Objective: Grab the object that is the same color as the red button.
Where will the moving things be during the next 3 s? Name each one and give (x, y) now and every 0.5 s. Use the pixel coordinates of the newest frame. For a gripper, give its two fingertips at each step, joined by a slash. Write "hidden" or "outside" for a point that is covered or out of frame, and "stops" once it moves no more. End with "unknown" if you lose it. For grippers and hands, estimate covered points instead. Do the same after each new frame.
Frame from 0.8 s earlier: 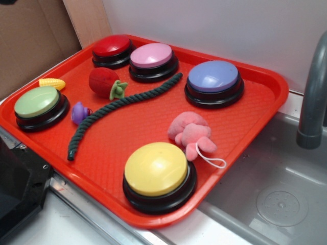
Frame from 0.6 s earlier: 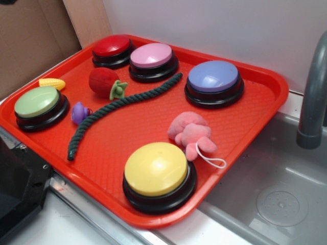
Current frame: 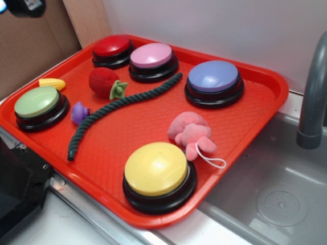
red plush strawberry: (107, 84) (107, 84) (107, 84) (107, 84) (108, 84) (110, 81) (101, 75)
robot's right gripper: (6, 12)/(37, 14) (35, 38)/(70, 35) (60, 61)/(96, 58) (83, 77)/(117, 72) (90, 86)/(123, 80) (100, 85)/(127, 80) (100, 82)/(122, 80)

